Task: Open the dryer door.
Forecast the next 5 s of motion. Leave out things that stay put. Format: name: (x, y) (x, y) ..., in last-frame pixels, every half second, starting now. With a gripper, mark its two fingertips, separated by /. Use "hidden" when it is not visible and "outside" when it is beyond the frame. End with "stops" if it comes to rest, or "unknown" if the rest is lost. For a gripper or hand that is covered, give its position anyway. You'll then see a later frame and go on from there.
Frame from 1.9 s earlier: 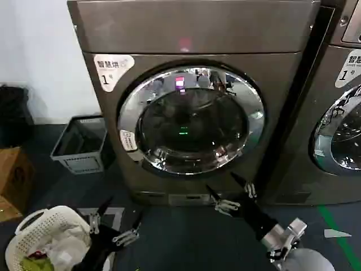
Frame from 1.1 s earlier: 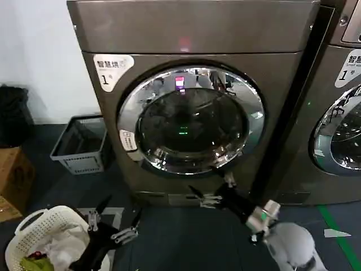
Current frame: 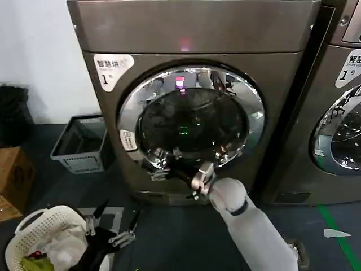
round chrome-rimmed glass dryer door: (191, 121) (191, 121) (191, 121) (191, 123) (190, 128) (190, 132) (191, 137) (192, 143) (193, 150) (197, 157) (202, 163)
robot's left gripper: (112, 200)/(137, 208) (111, 200)/(136, 208) (109, 199)/(135, 207) (107, 199)/(132, 207) (94, 196)/(120, 201) (83, 190)/(107, 195) (61, 175)/(85, 180) (58, 161)/(80, 165) (70, 152)/(90, 157) (83, 145)/(103, 152) (101, 146)/(120, 155)
robot's right gripper: (135, 156)/(150, 142) (127, 153)/(141, 138) (120, 154)/(134, 139) (115, 162)/(128, 146) (113, 180)/(123, 160) (117, 196)/(125, 173) (128, 209)/(133, 183) (142, 223)/(144, 195) (153, 241)/(150, 210) (164, 251)/(160, 219) (178, 261)/(172, 226)

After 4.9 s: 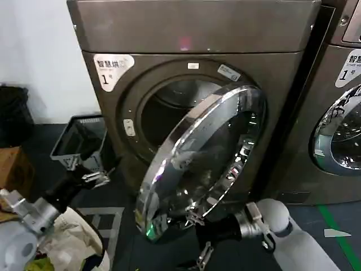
round chrome-rimmed glass dryer door: (201, 162) (206, 168) (208, 171) (210, 172) (215, 176) (231, 183) (255, 187) (279, 187) (303, 187) (320, 183) (331, 175)
robot's left gripper: (97, 145)/(116, 154) (119, 151)/(137, 161) (136, 154)/(153, 166) (152, 160)/(169, 175) (169, 166)/(185, 183) (186, 174)/(201, 193) (208, 184)/(222, 205) (230, 187)/(245, 209) (257, 195)/(272, 219) (280, 192)/(296, 215) (310, 184)/(329, 207)
robot's right gripper: (174, 260)/(169, 226) (190, 257)/(186, 224) (209, 240)/(209, 211) (243, 219)/(247, 195) (288, 196)/(300, 179) outside outside outside outside outside outside

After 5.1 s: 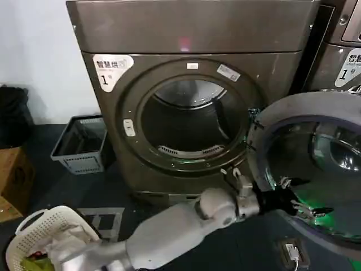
round chrome-rimmed glass dryer door: (333, 173) (334, 164) (334, 154) stops
robot's left gripper: (315, 184)/(335, 207) (330, 177)/(352, 199) (318, 167)/(339, 186) (308, 160)/(328, 177) (328, 158)/(351, 177) (302, 146)/(323, 167) (262, 144)/(279, 167) (206, 155)/(218, 177) (157, 174)/(166, 197) (113, 195)/(119, 218) (81, 209)/(84, 233)

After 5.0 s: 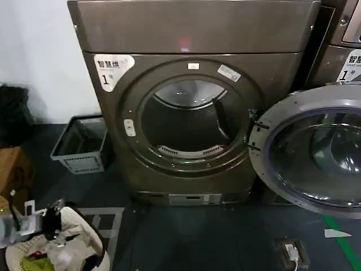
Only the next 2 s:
robot's left gripper: (81, 209)/(84, 233) (57, 215)/(59, 238) (39, 217)/(42, 240) (36, 219)/(39, 241) (37, 221)/(40, 244)

